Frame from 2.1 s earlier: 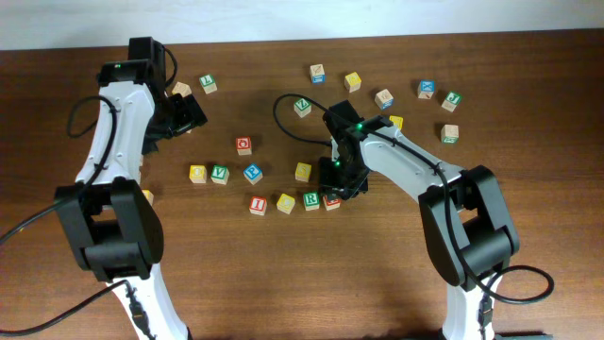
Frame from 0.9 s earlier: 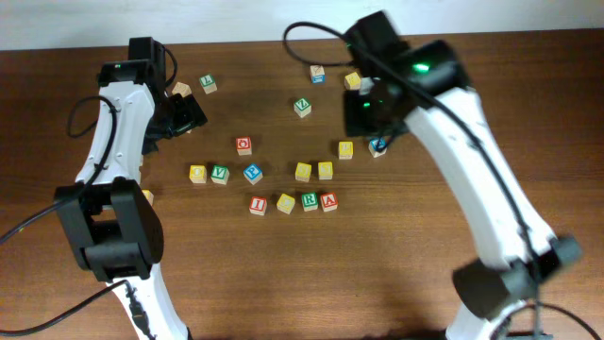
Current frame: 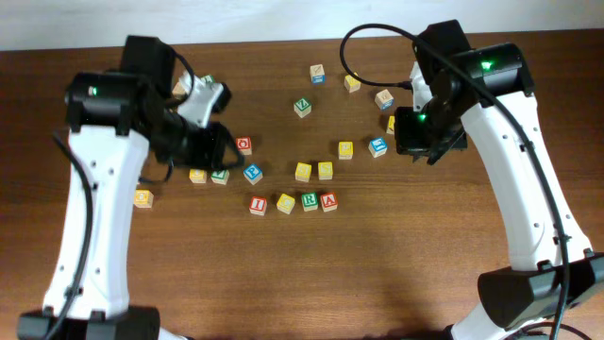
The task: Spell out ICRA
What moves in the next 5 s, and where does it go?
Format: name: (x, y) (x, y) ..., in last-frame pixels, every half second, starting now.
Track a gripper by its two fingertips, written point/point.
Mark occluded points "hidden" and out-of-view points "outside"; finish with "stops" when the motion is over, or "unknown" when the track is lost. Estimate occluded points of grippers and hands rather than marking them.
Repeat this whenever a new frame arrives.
red letter I block: (258, 206) (258, 206) (258, 206) (258, 206) (258, 206) (258, 206) (258, 206) (261, 206) (263, 205) (268, 205) (275, 205)
blue letter P block: (253, 174) (253, 174) hidden hidden hidden hidden (222, 153) hidden hidden hidden hidden
yellow letter block: (303, 172) (303, 172) (303, 172) (303, 172) (303, 172) hidden hidden hidden hidden (306, 136) (306, 136)
yellow letter block: (326, 170) (326, 170) (326, 170) (326, 170) (326, 170) hidden hidden hidden hidden (331, 143) (331, 143)
robot's left gripper: (222, 163)/(237, 163) (238, 193)/(238, 193) (255, 174)/(255, 174) (228, 144)/(228, 144) (304, 181)/(304, 181) (313, 156)/(313, 156) (326, 179)/(326, 179) (261, 157)/(261, 157) (236, 214)/(236, 214) (261, 211)/(261, 211) (271, 210)/(271, 210)
robot's right gripper: (407, 151)/(407, 151) (381, 173)/(381, 173) (355, 161)/(356, 161) (357, 167)/(357, 167) (361, 168)/(361, 168) (364, 172)/(364, 172) (364, 172)/(364, 172) (363, 181)/(363, 181) (357, 193)/(357, 193) (342, 199)/(342, 199) (332, 201)/(332, 201)

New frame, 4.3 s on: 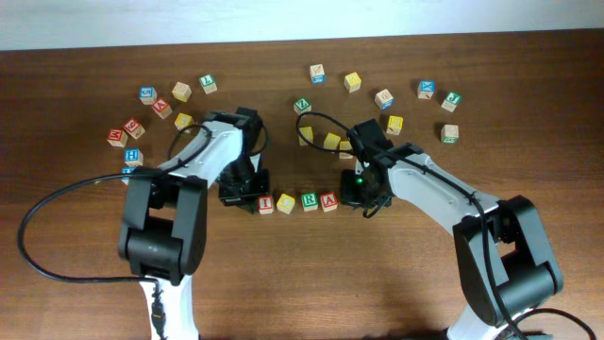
red letter I block: (265, 205) (272, 205) (279, 205) (282, 205) (282, 205) hidden hidden hidden hidden hidden hidden
robot's left gripper: (254, 212)/(254, 212) (271, 211)/(271, 211) (270, 209)/(270, 209) (244, 191)/(244, 191) (223, 185)/(270, 181) (264, 227)/(283, 228) (273, 254)/(281, 254) (277, 269)/(277, 269) (280, 232)/(280, 232) (281, 220)/(281, 220) (281, 217)/(281, 217)
robot's right gripper: (350, 199)/(350, 200) (333, 201)/(333, 201) (333, 200)/(333, 200) (367, 197)/(369, 198) (377, 195)/(422, 203) (388, 193)/(434, 200) (381, 183)/(426, 190) (374, 182)/(418, 188) (370, 185)/(414, 192) stops

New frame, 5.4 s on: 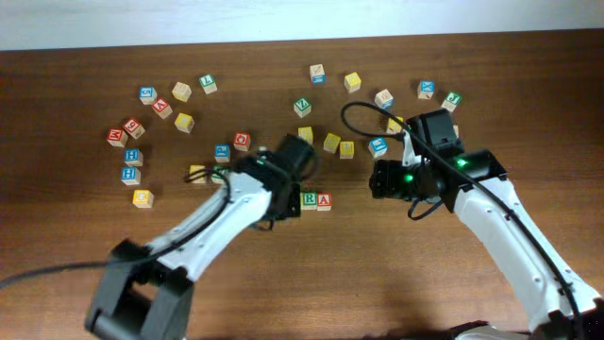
robot's left gripper: (276, 213)/(276, 213) (259, 200)/(259, 200) (270, 202)/(270, 202) (272, 201)/(272, 201) (269, 203)/(272, 202) (265, 205)/(269, 204) (261, 206)/(269, 205) (237, 190)/(247, 187) (127, 243)/(185, 221) (123, 276)/(177, 254) (123, 293)/(178, 269)
robot's right gripper: (371, 183)/(408, 187) (343, 202)/(343, 202) (332, 204)/(333, 204) (332, 202)/(333, 202) (332, 203)/(344, 203) (332, 204)/(350, 205) (334, 203)/(356, 204) (352, 184)/(382, 182) (421, 205)/(479, 204) (412, 203)/(468, 202) (409, 178)/(463, 176)

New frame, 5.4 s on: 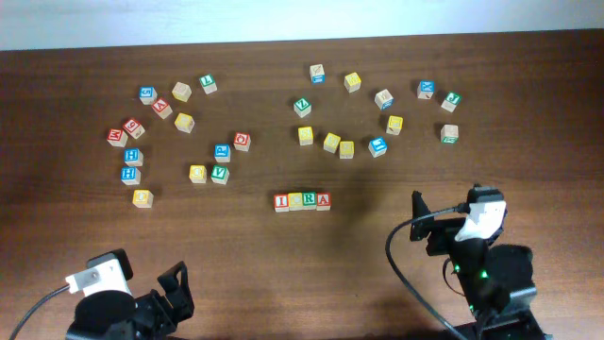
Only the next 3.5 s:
robot's left gripper: (123, 293)/(178, 270) (123, 293)/(178, 270) (123, 293)/(178, 270) (126, 259)/(182, 241) (146, 206)/(205, 214) (139, 223)/(188, 211) (142, 220)/(194, 213) (142, 220)/(194, 213)
robot's right gripper: (416, 193)/(466, 189) (411, 206)/(458, 201) (409, 209)/(457, 202) (409, 209)/(457, 202) (408, 210)/(456, 201) (408, 210)/(456, 202) (408, 210)/(456, 202) (419, 206)/(468, 202)

